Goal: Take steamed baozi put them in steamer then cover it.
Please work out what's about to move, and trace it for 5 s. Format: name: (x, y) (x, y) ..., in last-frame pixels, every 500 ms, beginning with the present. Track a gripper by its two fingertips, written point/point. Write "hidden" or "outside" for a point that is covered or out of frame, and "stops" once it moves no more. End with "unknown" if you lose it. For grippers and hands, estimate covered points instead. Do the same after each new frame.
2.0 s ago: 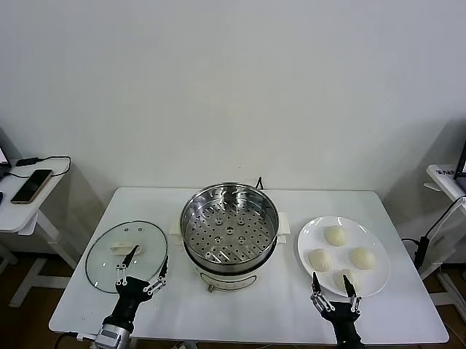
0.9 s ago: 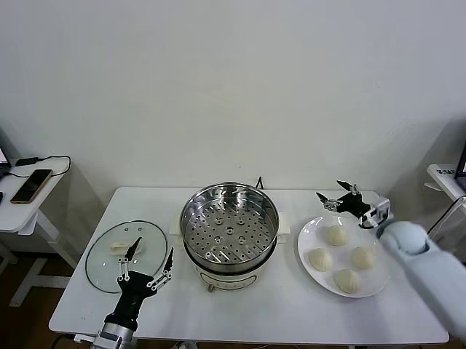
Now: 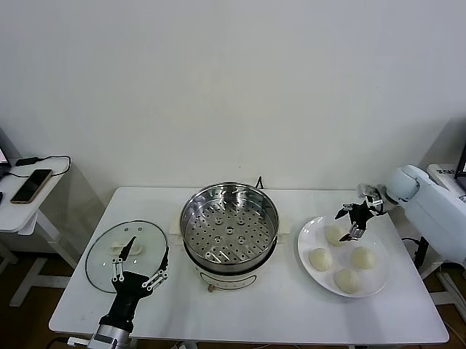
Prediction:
white baozi: (336, 236) (336, 236) (328, 221) (321, 206) (275, 182) (241, 196) (228, 207) stops
robot's left gripper: (133, 238)/(168, 249) (132, 239)/(167, 249) (131, 239)/(166, 248) (131, 237)/(166, 246) (132, 235)/(168, 245) (131, 233)/(167, 242) stops
robot's right gripper: (341, 221)/(345, 244) (341, 224)/(348, 246) (340, 226)/(345, 243) (319, 193)/(329, 209) (261, 178)/(279, 188) (232, 195)/(251, 200) (222, 203)/(242, 206) (224, 201)/(250, 207) (256, 177)/(279, 194) (310, 199)/(325, 222) (322, 232)/(334, 256)

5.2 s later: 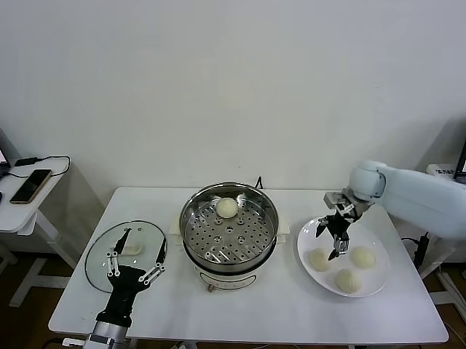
white baozi: (320, 260) (320, 260) (319, 259) (296, 244) (267, 225) (237, 212) (212, 225) (205, 230) stops
robot's right gripper: (321, 240)/(333, 263) (320, 247)/(331, 271) (321, 249)/(329, 269) (317, 220)/(326, 238) (274, 192)/(286, 210) (230, 207)/(240, 224) (211, 217)/(220, 234) (204, 217)/(215, 239) (222, 202)/(234, 226) (299, 192)/(314, 216) (347, 230)/(364, 255)

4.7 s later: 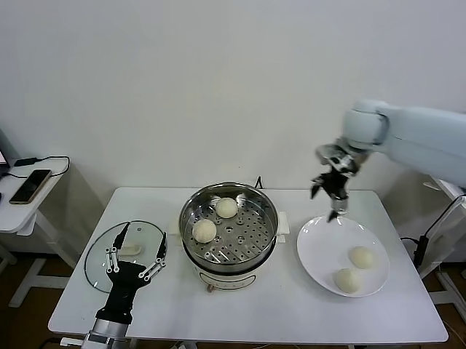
white baozi: (347, 281) (347, 281) (347, 281) (347, 281) (342, 261) (291, 216) (252, 219) (235, 242) (232, 252) stops
robot's right gripper: (326, 204)/(342, 228) (349, 244)/(366, 269) (344, 263)/(360, 288) (346, 269)/(359, 290) (338, 246)/(351, 264) (284, 199)/(303, 214) (242, 215)/(264, 220) (226, 242)/(249, 241) (225, 254)/(250, 250) (226, 226)/(256, 229) (301, 178)/(319, 200)

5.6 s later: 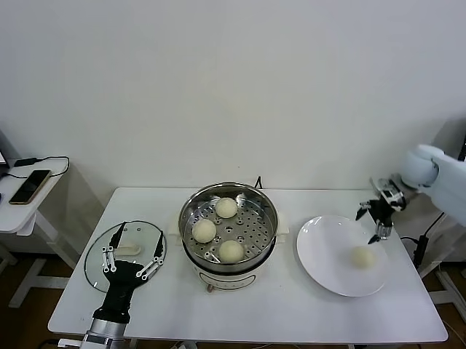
white baozi: (363, 257) (363, 257) (361, 257) (350, 234) (308, 202) (268, 201) (260, 216) (256, 225) stops
robot's left gripper: (123, 224)/(162, 233) (123, 225)/(162, 234) (121, 224)/(160, 233) (124, 223)/(163, 232) (126, 223)/(164, 232) (125, 222)/(164, 232) (122, 221)/(161, 230) (121, 221)/(160, 230) (120, 221)/(159, 230) (117, 217)/(156, 226) (118, 216)/(152, 228)
robot's right gripper: (362, 222)/(374, 246) (365, 242)/(374, 266) (362, 248)/(369, 268) (357, 229)/(363, 246) (305, 186)/(314, 204) (261, 197)/(271, 214) (256, 214)/(266, 230) (254, 216)/(266, 234) (239, 200)/(252, 224) (235, 115)/(225, 145) (338, 121)/(308, 133)

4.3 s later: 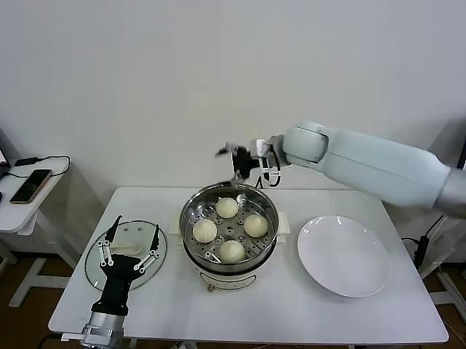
glass lid with white handle: (127, 257) (127, 257) (127, 257) (127, 257) (127, 257) (127, 257) (125, 257) (121, 249) (125, 216) (158, 204) (206, 214)
robot's left gripper: (118, 219)/(157, 228) (115, 214)/(153, 224) (119, 227)/(142, 241) (118, 242)/(127, 257) (120, 235)/(127, 250) (121, 227)/(127, 243) (122, 227)/(126, 237) (122, 232)/(123, 235) (104, 195)/(106, 197) (155, 164)/(157, 166) (212, 178)/(213, 181)
robot's right gripper: (220, 155)/(223, 184) (301, 102)/(275, 121) (370, 160)/(338, 164) (370, 202)/(338, 203) (366, 217)/(335, 218) (365, 223)/(334, 224) (364, 224)/(334, 225) (363, 224)/(332, 225) (360, 223)/(329, 225) (363, 225)/(332, 226) (364, 227)/(333, 227)

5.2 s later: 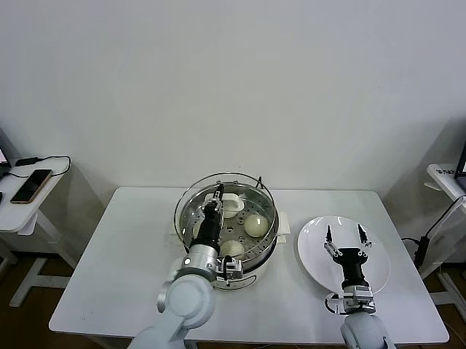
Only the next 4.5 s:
robot's left gripper: (220, 184)/(221, 187) (226, 192)/(226, 195) (229, 193)/(229, 196) (230, 193)/(230, 196) (229, 190)/(229, 198) (227, 186)/(229, 206) (209, 189)/(218, 213) (157, 175)/(186, 193) (136, 202)/(167, 210) (129, 223)/(159, 229)
robot's right gripper: (363, 227)/(332, 227) (361, 227)/(331, 228) (361, 228)/(331, 228) (362, 228)/(332, 228) (362, 228)/(332, 228) (360, 227)/(330, 227) (359, 226)/(329, 227) (357, 233)/(328, 232) (361, 243)/(333, 239) (364, 249)/(336, 244)

